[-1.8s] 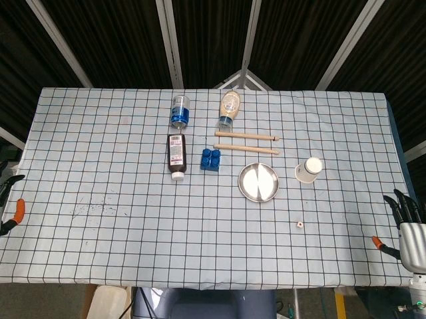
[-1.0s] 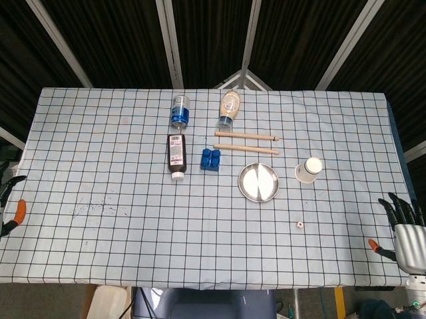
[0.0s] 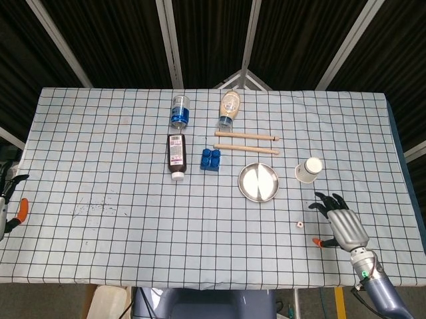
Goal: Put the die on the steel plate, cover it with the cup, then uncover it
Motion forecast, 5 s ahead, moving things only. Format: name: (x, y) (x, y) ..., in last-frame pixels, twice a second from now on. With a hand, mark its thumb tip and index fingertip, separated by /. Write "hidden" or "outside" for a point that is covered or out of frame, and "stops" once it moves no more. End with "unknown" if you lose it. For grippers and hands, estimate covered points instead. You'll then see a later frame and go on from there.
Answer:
left robot hand: (25, 199)/(29, 175) (27, 199)/(32, 176) (29, 199)/(34, 176) (30, 199)/(35, 176) (31, 199)/(36, 176) (32, 199)/(37, 177) stops
right robot hand: (313, 239)/(309, 207) (310, 237)/(307, 208) (306, 236)/(302, 209) (302, 235)/(298, 212) (299, 231)/(297, 214) (300, 230)/(298, 216) (300, 229)/(298, 217) (300, 230)/(299, 219) stops

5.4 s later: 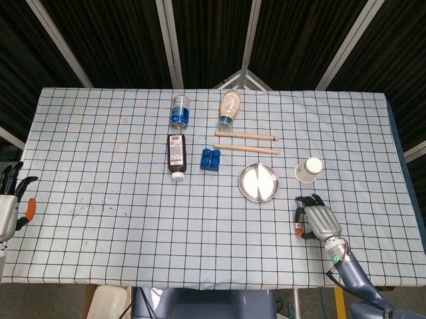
small white die: (297, 225) (297, 223) (281, 211) (268, 196) (260, 186) (259, 180) stops
left robot hand: (32, 199)/(38, 178) (33, 199)/(38, 178) (30, 198)/(35, 177) (27, 197)/(32, 175) (24, 196)/(28, 174) (20, 196)/(24, 174) (20, 196)/(23, 175) (20, 197)/(24, 175) (23, 197)/(27, 176) stops
right robot hand: (297, 229)/(296, 222) (297, 227)/(297, 220) (281, 215)/(280, 208) (269, 199)/(268, 192) (261, 190)/(259, 183) (259, 184)/(258, 176) (262, 186)/(257, 168) (276, 186)/(267, 149) (306, 181)/(300, 144) (310, 180)/(307, 151) (312, 177)/(309, 154)

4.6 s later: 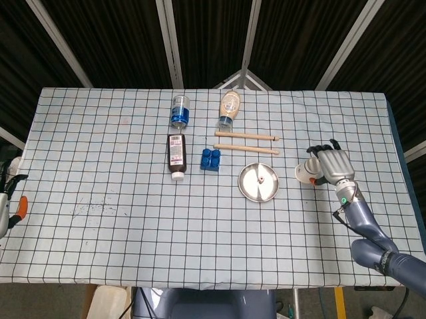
round steel plate: (258, 182) (258, 182) (258, 182) (258, 182) (258, 182) (258, 182) (258, 182) (258, 182) (265, 179) (268, 181) (268, 182)
white paper cup: (308, 170) (309, 170) (308, 170) (298, 173) (281, 177) (266, 179) (258, 178) (258, 174) (271, 177) (272, 181) (262, 175)
right robot hand: (310, 179)/(308, 152) (312, 176)/(310, 155) (312, 174)/(309, 157) (302, 177)/(299, 160) (285, 182)/(280, 164) (270, 184)/(264, 166) (261, 183)/(256, 166) (261, 177)/(255, 161) (274, 180)/(269, 163) (273, 186)/(267, 168) (259, 183)/(255, 172)

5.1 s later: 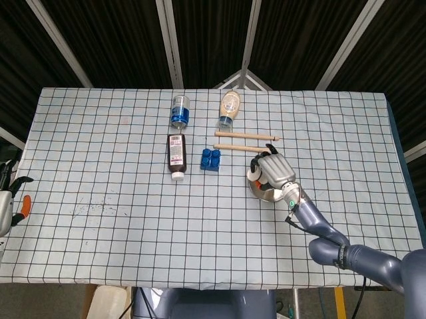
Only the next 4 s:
round steel plate: (268, 182) (271, 181) (280, 179) stops
white paper cup: (260, 173) (280, 167) (288, 174) (306, 167) (328, 167) (329, 165) (324, 167) (324, 174) (324, 174)
left robot hand: (27, 196)/(33, 180) (29, 196)/(35, 181) (34, 197)/(41, 183) (33, 197)/(39, 183) (32, 198)/(38, 184) (31, 198)/(37, 184) (31, 198)/(37, 184) (31, 199)/(37, 184) (35, 199)/(41, 185)
right robot hand: (256, 182)/(253, 172) (276, 173)/(275, 163) (285, 182)/(284, 173) (300, 173)/(301, 163) (324, 170)/(326, 160) (327, 167)/(330, 158) (320, 169)/(325, 155) (318, 178)/(329, 144) (330, 186)/(339, 148)

